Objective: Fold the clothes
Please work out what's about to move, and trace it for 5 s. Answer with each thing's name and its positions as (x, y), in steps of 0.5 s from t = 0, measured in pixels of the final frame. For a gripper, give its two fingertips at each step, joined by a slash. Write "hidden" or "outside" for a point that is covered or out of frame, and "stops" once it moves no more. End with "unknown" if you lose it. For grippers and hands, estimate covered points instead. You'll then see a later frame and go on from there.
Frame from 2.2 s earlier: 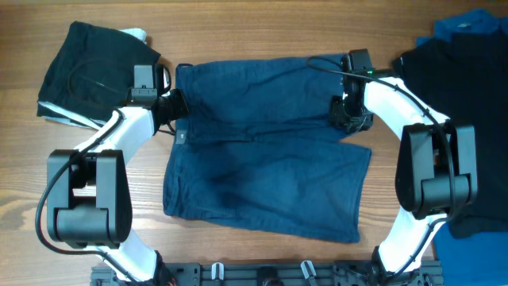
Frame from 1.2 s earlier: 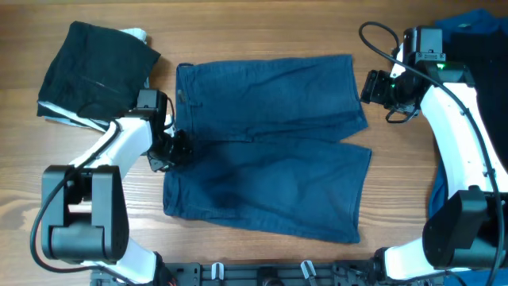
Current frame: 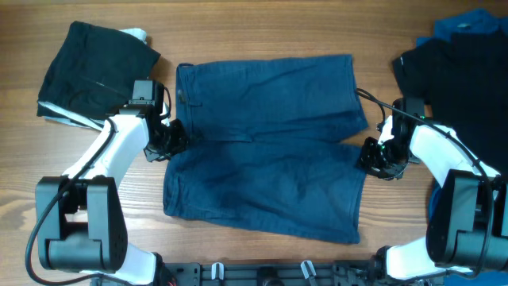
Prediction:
blue shorts: (267, 148) (274, 145) (277, 143) (279, 142) (263, 148) stops
robot's left gripper: (177, 151)/(183, 148) (177, 151)/(183, 148) (189, 159)/(196, 155) (200, 176)/(200, 175) (169, 174)/(181, 166) stops
robot's right gripper: (357, 166)/(368, 171) (368, 162)/(368, 163) (375, 148)/(380, 151) (376, 149)/(378, 150) (369, 157)/(379, 161) (347, 177)/(355, 183) (348, 177)/(357, 183) (352, 178)/(365, 186) (361, 161)/(370, 166) (357, 159)/(367, 162) (357, 159)/(366, 162)

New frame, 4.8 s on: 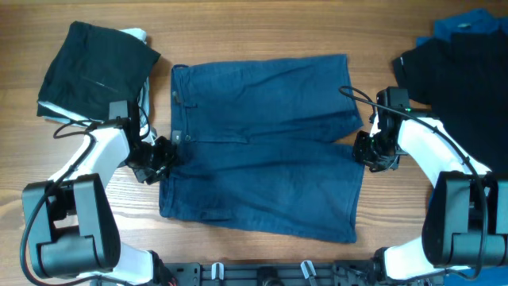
robot's left gripper: (168, 175)/(183, 164) (168, 175)/(183, 164) (168, 175)/(183, 163) (168, 174)/(183, 163) (168, 175)/(183, 163) (168, 175)/(183, 163) (166, 104)/(168, 103) (194, 102)/(194, 102) (194, 86)/(194, 86) (187, 122)/(187, 122) (192, 142)/(192, 142)
robot's right gripper: (357, 160)/(366, 163) (356, 161)/(364, 164) (373, 155)/(373, 155) (348, 182)/(360, 187) (350, 185)/(350, 185) (369, 192)/(369, 192) (364, 114)/(364, 114) (342, 121)/(342, 121) (348, 122)/(348, 122) (328, 136)/(328, 136) (311, 149)/(311, 149)

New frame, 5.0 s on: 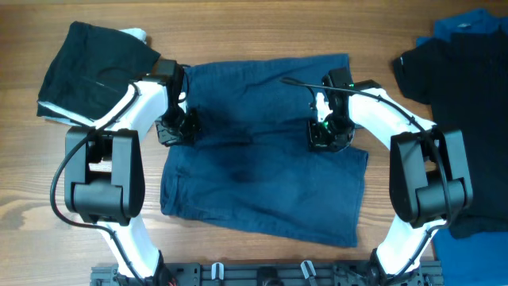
blue shorts: (264, 149) (270, 128) (274, 117) (277, 111) stops
robot's left gripper: (192, 142)/(192, 142) (197, 111)/(199, 111) (188, 93)/(189, 93) (168, 132)/(169, 131) (178, 151)/(186, 148) (183, 163)/(206, 155) (189, 178)/(211, 172) (193, 198)/(210, 188) (191, 193)/(213, 175) (189, 179)/(207, 163) (189, 179)/(207, 163)
robot's right gripper: (311, 149)/(311, 149) (318, 107)/(320, 107) (346, 118)/(351, 119) (355, 111)/(356, 111) (359, 132)/(379, 139) (340, 182)/(357, 198) (346, 170)/(369, 186) (352, 161)/(373, 161) (345, 144)/(378, 158) (344, 165)/(370, 189) (345, 185)/(360, 203)

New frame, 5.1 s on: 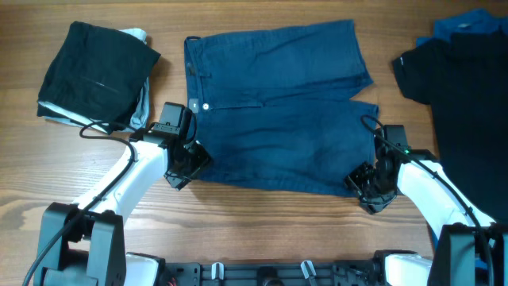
blue shorts: (278, 109) (278, 109) (278, 109) (276, 112) (268, 117) (267, 103) (262, 100) (257, 97) (256, 97) (267, 104) (269, 106)
robot's left gripper: (189, 179)/(207, 163) (201, 178)/(211, 171) (195, 175)/(199, 173) (195, 172)/(195, 172) (185, 191)/(185, 191) (173, 137)/(173, 137) (165, 99)/(165, 98) (148, 76)/(174, 55) (184, 83)/(184, 83) (196, 81)/(196, 81) (204, 66)/(204, 66)
robot's right gripper: (345, 187)/(359, 204) (350, 189)/(353, 193) (345, 184)/(356, 195) (355, 188)/(355, 188) (382, 161)/(382, 161) (368, 63)/(368, 63) (331, 35)/(331, 35) (315, 29)/(344, 32) (331, 95)/(331, 95) (353, 143)/(353, 143) (338, 44)/(345, 44)

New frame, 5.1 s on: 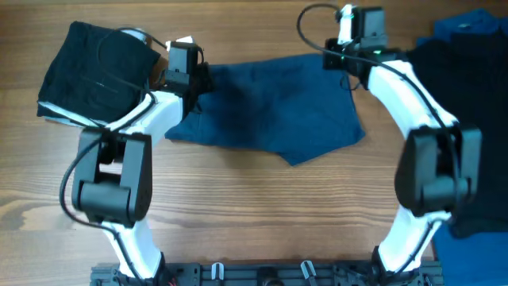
robot's left gripper: (202, 73)/(202, 73) (188, 66)/(188, 66) (204, 88)/(204, 88) (183, 93)/(184, 93) (247, 111)/(247, 111) (260, 125)/(260, 125) (264, 93)/(264, 93) (260, 103)/(260, 103) (257, 88)/(257, 88) (253, 57)/(253, 57) (234, 32)/(236, 32)
robot's right gripper: (326, 50)/(334, 49) (319, 60)/(328, 60) (322, 90)/(332, 90) (357, 109)/(371, 111) (360, 111)/(376, 114) (348, 108)/(363, 111) (346, 108)/(366, 111) (340, 84)/(373, 87) (340, 78)/(373, 80) stops

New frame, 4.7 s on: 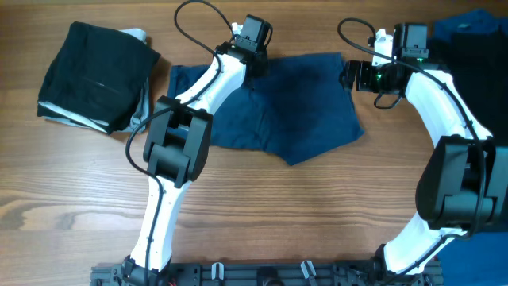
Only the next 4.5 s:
blue shorts: (268, 106) (268, 106) (267, 106) (267, 106) (267, 106) (268, 105) (266, 100) (267, 101) (276, 108) (284, 114)
robot's left gripper: (254, 65)/(254, 65) (148, 46)/(149, 46) (173, 115)/(178, 112) (160, 106)/(171, 102) (165, 125)/(186, 120) (187, 127)/(187, 127) (202, 74)/(202, 74) (201, 65)/(201, 65) (243, 78)/(243, 78) (279, 94)/(279, 94)
robot's right gripper: (340, 78)/(373, 80) (331, 67)/(357, 76) (282, 111)/(282, 111) (280, 120)/(280, 120) (280, 120)/(280, 120) (280, 120)/(280, 120) (260, 111)/(260, 111) (248, 114)/(248, 114) (348, 117)/(348, 117) (359, 123)/(359, 123)

